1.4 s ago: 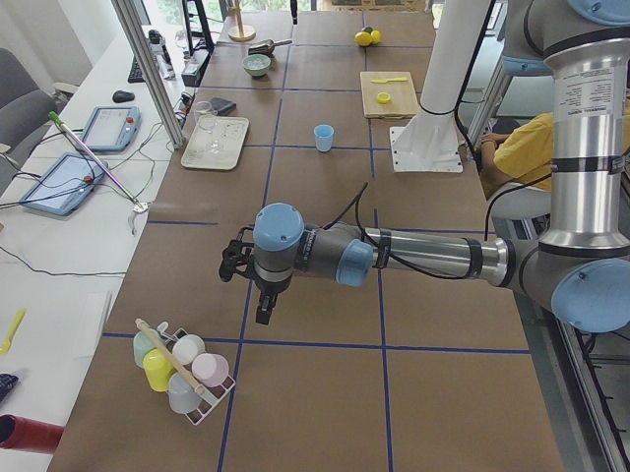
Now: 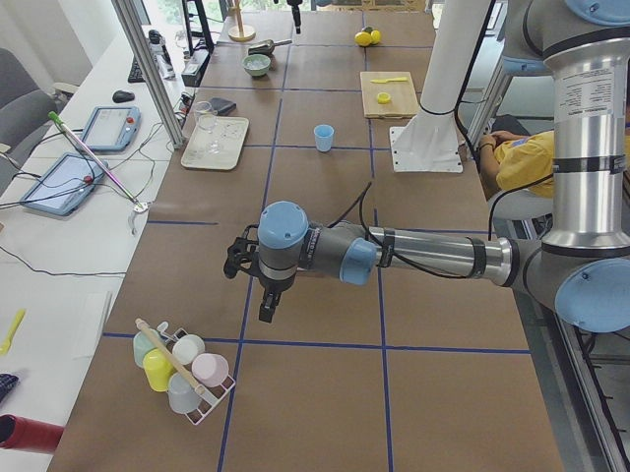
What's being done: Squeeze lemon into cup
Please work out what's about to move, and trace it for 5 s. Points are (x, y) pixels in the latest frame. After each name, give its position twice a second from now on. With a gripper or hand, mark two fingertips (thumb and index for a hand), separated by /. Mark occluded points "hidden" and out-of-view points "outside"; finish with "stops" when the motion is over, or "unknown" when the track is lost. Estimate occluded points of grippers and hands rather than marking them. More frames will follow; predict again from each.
robot's left gripper: (268, 316)/(280, 283) (271, 311)/(282, 279) (271, 310)/(283, 277) (271, 308)/(283, 276) (271, 307)/(283, 274) (273, 301)/(285, 269) stops
robot's right gripper: (298, 33)/(296, 26) (315, 45)/(313, 38) (335, 70)/(335, 63) (361, 89)/(363, 81) (378, 98)/(380, 88) (384, 99)/(385, 90) stops

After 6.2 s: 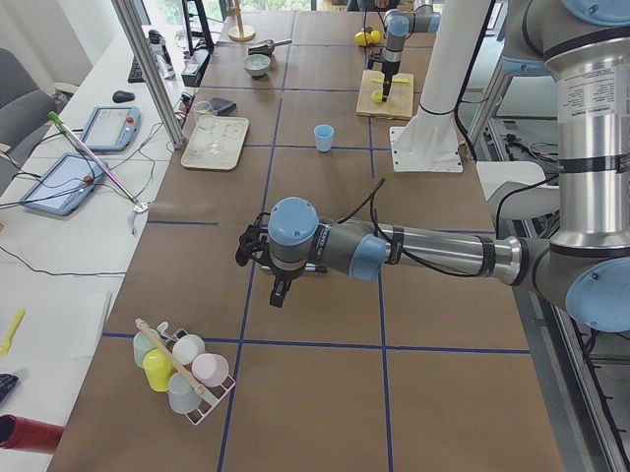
lemon slice: (379, 94) (378, 94) (376, 94) (375, 93) (370, 89) (363, 86) (343, 98) (330, 108) (327, 114) (323, 120) hidden
hand on the left: outside outside outside outside outside outside outside (95, 30)/(94, 36) (85, 39)/(85, 46) (76, 48)/(76, 55) outside
robot's right gripper: (383, 101)/(384, 93) (380, 100)/(381, 92) (380, 101)/(381, 93) (376, 99)/(377, 93) (372, 93)/(373, 90) (366, 93)/(367, 91) (348, 107)/(350, 104) (328, 120)/(331, 117) (327, 126)/(330, 122) (325, 130)/(328, 126) (324, 131)/(327, 126)

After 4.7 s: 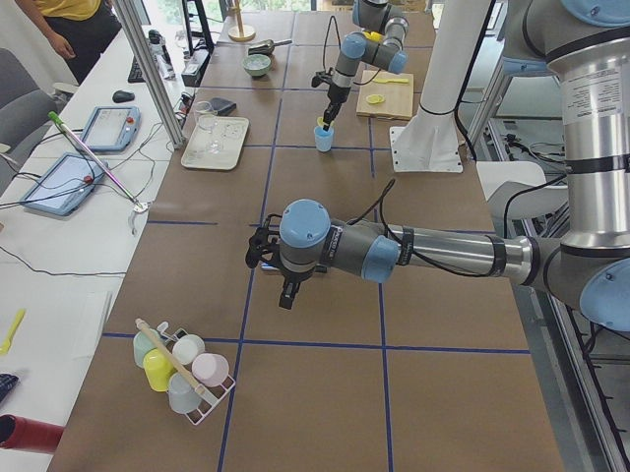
steel muddler with black tip: (294, 267) (294, 267) (294, 267) (294, 267) (294, 267) (294, 267) (294, 267) (294, 267) (294, 268) (295, 226) (296, 170)
hand on the left: (73, 51)/(73, 58) outside outside outside outside outside (10, 44)/(7, 50) outside outside outside outside
hand on the right: outside outside outside outside (107, 5)/(110, 9) (91, 11)/(94, 17) (74, 14)/(78, 21) (67, 14)/(71, 21) stops
robot's left gripper: (288, 300)/(299, 267) (288, 300)/(299, 268) (287, 298)/(298, 266) (284, 277)/(292, 248) (262, 279)/(268, 254) (270, 281)/(275, 259) (276, 280)/(282, 259) (281, 278)/(286, 259) (283, 276)/(286, 264) (280, 257)/(282, 250) (271, 176)/(275, 170)
robot's right gripper: (325, 131)/(328, 127) (323, 131)/(328, 125) (319, 129)/(326, 121) (308, 103)/(315, 94) (306, 80)/(312, 71) (307, 78)/(312, 69) stops

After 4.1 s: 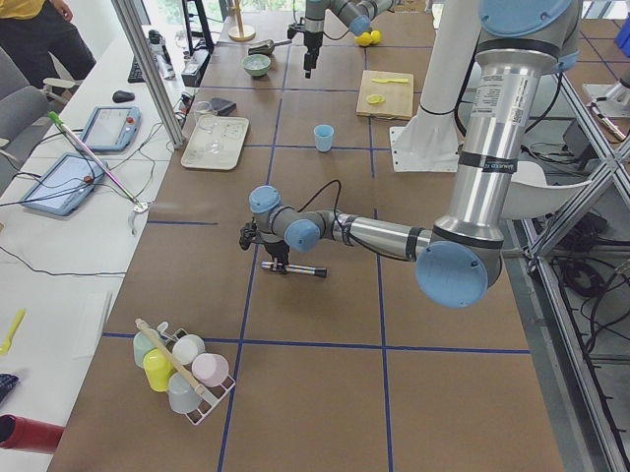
steel muddler with black tip: (294, 269) (295, 213) (296, 156) (299, 108) (306, 88) (308, 88) (312, 94) (317, 100) (320, 105) (322, 110) (322, 114)
hand on the left: outside outside outside outside outside (22, 29)/(25, 36) (48, 21)/(50, 28) (82, 11)/(82, 18) (84, 13)/(84, 20) (82, 16)/(81, 24) (81, 17)/(80, 25)
robot's left gripper: (283, 274)/(286, 265) (278, 241)/(280, 235) (273, 154)/(277, 149) (288, 100)/(294, 96) (298, 81)/(304, 77) (302, 82)/(308, 79) (303, 91)/(309, 87) (310, 96)/(315, 92) (315, 99)/(320, 96) (315, 103)/(321, 100) (316, 110)/(321, 107)
robot's right gripper: (307, 78)/(312, 69) (308, 77)/(313, 68) (307, 73)/(312, 64) (305, 62)/(311, 53) (305, 51)/(310, 42) stops

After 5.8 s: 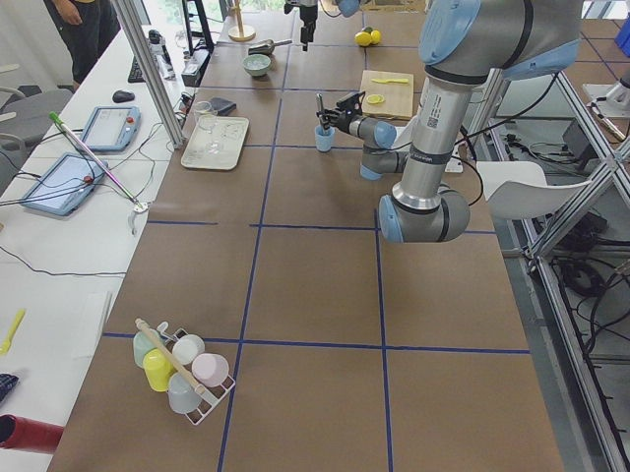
steel muddler with black tip: (323, 120) (323, 117) (311, 108) (297, 98) (286, 113) (279, 162) (272, 211) (285, 239) (294, 248) (302, 255) (306, 258)
hand on the left: (80, 18)/(79, 25) (79, 18)/(78, 25) (73, 21)/(72, 29) (66, 25)/(66, 33) (63, 35)/(64, 44) (65, 53)/(67, 63) (67, 72)/(70, 82) (79, 70)/(83, 80) (83, 68)/(87, 77) (86, 66)/(89, 75) (71, 69)/(73, 78)
hand on the right: outside outside outside outside outside outside (101, 23)/(107, 29) (107, 20)/(116, 18) (107, 23)/(117, 22) (106, 26)/(117, 29) (105, 28)/(117, 32)
robot's left gripper: (317, 114)/(322, 111) (318, 112)/(323, 109) (315, 93)/(320, 90) (298, 78)/(303, 75) (273, 102)/(278, 100) (245, 144)/(251, 141) (260, 210)/(264, 204) (274, 242)/(276, 235) (280, 259)/(281, 252) (294, 261)/(295, 255) (297, 262)/(298, 255)

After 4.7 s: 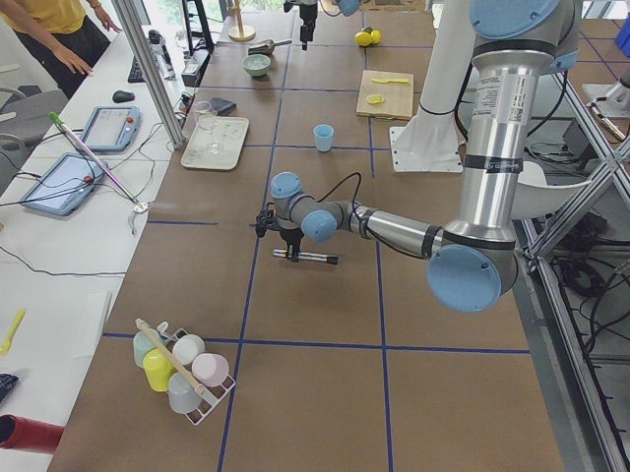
hand on the left: (87, 65)/(90, 74) (63, 71)/(65, 80) (43, 77)/(44, 85) (62, 76)/(64, 84) (78, 75)/(82, 84) stops
robot's left gripper: (295, 261)/(297, 255) (297, 263)/(299, 256) (298, 265)/(299, 259) (298, 268)/(299, 261) (297, 271)/(300, 255) (286, 267)/(292, 244) (269, 293)/(283, 265) (268, 327)/(282, 295) (274, 325)/(286, 292) (276, 335)/(287, 302) (271, 337)/(284, 303)
robot's right gripper: (304, 50)/(309, 42) (305, 49)/(310, 41) (305, 49)/(310, 41) (305, 50)/(310, 41) (305, 49)/(310, 41) (304, 46)/(309, 38) (298, 31)/(302, 24) (300, 20)/(301, 12) (306, 17)/(304, 10) stops

